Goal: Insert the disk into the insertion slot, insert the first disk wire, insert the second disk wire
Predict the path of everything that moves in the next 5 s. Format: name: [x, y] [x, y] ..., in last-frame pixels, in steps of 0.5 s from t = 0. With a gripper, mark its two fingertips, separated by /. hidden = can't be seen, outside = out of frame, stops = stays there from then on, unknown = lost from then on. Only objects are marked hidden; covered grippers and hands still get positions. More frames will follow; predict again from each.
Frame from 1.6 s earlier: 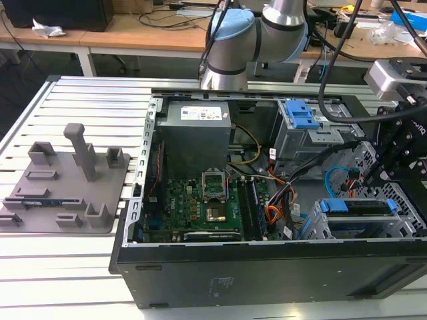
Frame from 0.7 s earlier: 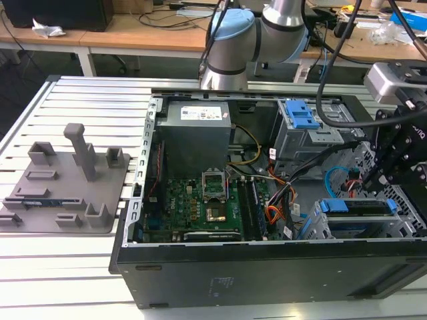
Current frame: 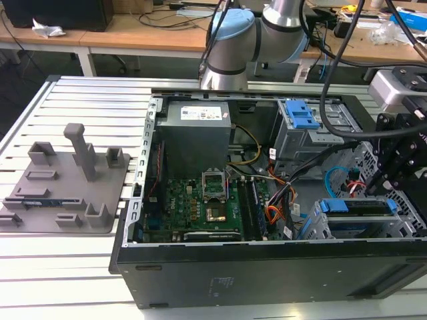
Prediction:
gripper: [373, 186]/[375, 190] [374, 186]/[376, 190] [374, 187]/[376, 191] [374, 187]/[376, 191] [375, 188]/[376, 192] [375, 191]/[377, 195] [375, 192]/[377, 196] [374, 193]/[376, 196] [374, 193]/[376, 197] [373, 194]/[375, 198] [371, 197]/[373, 200]

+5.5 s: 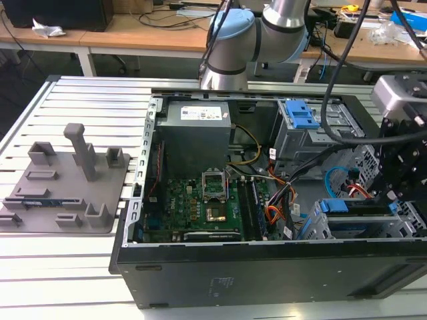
gripper: [374, 193]/[376, 198] [377, 178]/[387, 196] [376, 175]/[388, 198] [376, 175]/[387, 197] [376, 174]/[387, 196] [376, 173]/[386, 195] [377, 171]/[388, 192] [379, 159]/[391, 179] [372, 158]/[384, 177] [360, 153]/[371, 170] [359, 155]/[371, 170]

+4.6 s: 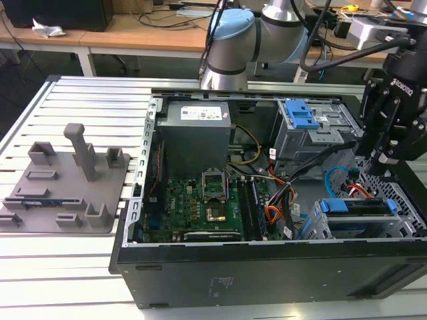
gripper: [358, 152]/[369, 169] [359, 155]/[372, 171] [355, 157]/[368, 173] [355, 159]/[369, 174] [352, 160]/[366, 175] [353, 162]/[367, 176] [355, 166]/[364, 175] [351, 165]/[359, 173] [351, 168]/[359, 177] [350, 168]/[359, 176] [351, 170]/[357, 174]

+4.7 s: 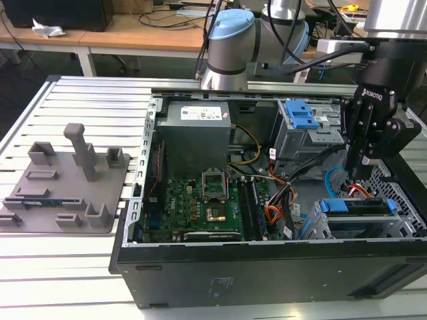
gripper: [350, 168]/[358, 176] [351, 170]/[357, 174] [350, 171]/[356, 175] [351, 172]/[354, 174] [357, 172]/[360, 174] [356, 171]/[359, 173] [359, 178]/[361, 181] [358, 179]/[360, 181] [357, 179]/[359, 182] [357, 183]/[359, 186] [358, 185]/[359, 188]

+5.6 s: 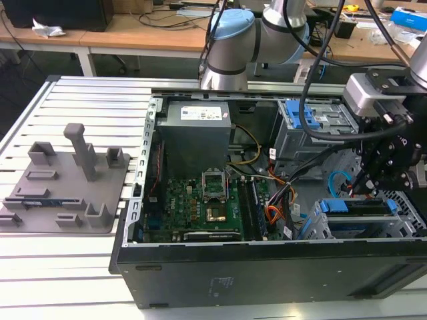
gripper: [358, 185]/[360, 189] [359, 187]/[361, 191] [360, 188]/[362, 192] [362, 191]/[364, 194] [363, 192]/[365, 195] [363, 193]/[365, 196] [363, 193]/[365, 197] [363, 194]/[365, 197] [362, 195]/[364, 198] [360, 198]/[362, 201] [364, 186]/[370, 198]

